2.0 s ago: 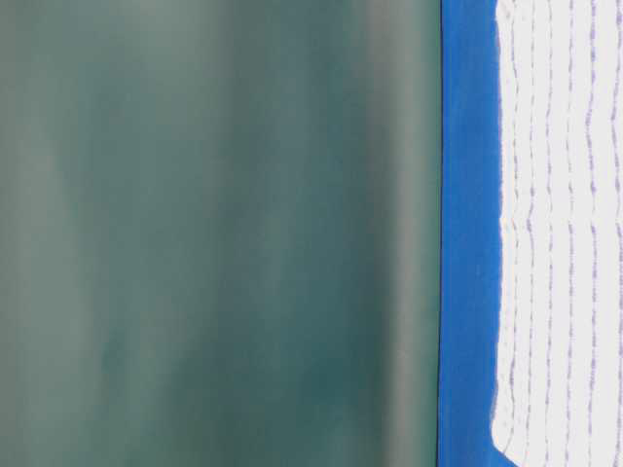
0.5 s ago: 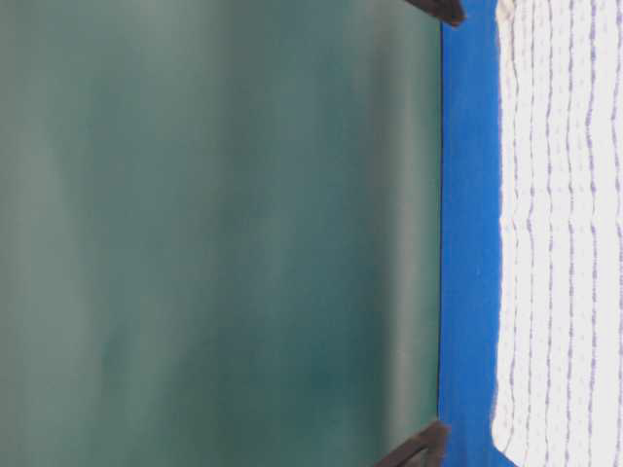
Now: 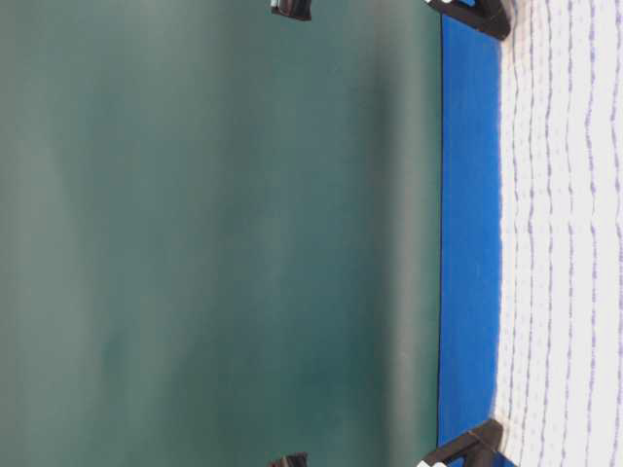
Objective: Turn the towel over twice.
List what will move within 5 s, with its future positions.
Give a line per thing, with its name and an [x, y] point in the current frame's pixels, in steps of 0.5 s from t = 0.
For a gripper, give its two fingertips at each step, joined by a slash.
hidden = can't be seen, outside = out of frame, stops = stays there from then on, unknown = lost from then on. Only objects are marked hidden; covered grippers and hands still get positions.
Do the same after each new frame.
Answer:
blue-striped white towel: [574, 232] [542, 231] [509, 230] [451, 229] [377, 228] [341, 230] [418, 230] [507, 233] [571, 233] [578, 233] [578, 233]
left gripper: [494, 421]/[500, 428] [425, 425]/[432, 431] [356, 429]/[363, 435] [284, 433]/[291, 438] [209, 437]/[216, 442] [158, 453]/[166, 458] outside outside outside outside outside
right gripper: [502, 38]/[509, 30] [429, 45]/[436, 37] [356, 52]/[363, 44] [284, 48]/[291, 41] [212, 39]/[219, 32] [165, 15]/[173, 9] outside outside outside outside outside

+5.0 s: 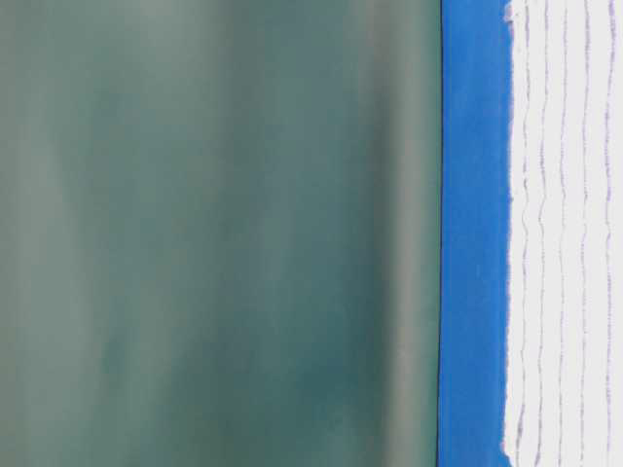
blue-striped white towel: [578, 233] [578, 233] [578, 233] [578, 233] [577, 233] [555, 233] [483, 227] [408, 227] [354, 224] [391, 226] [495, 231]
left gripper: outside outside outside [519, 440]/[528, 451] [512, 434]/[520, 444] [454, 427]/[461, 435] [355, 405]/[361, 412] [270, 402]/[277, 409] [223, 425]/[231, 431] [255, 464]/[263, 465] outside
right gripper: outside outside [432, 22]/[442, 13] [500, 23]/[509, 13] [515, 32]/[523, 23] [465, 32]/[472, 24] [345, 48]/[351, 40] [253, 51]/[259, 44] [193, 33]/[200, 26] outside outside

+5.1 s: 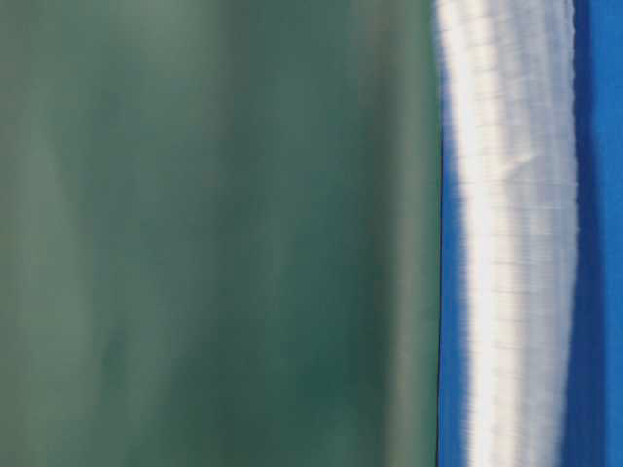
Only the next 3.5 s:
blue-striped white towel: [514, 232] [570, 235] stops

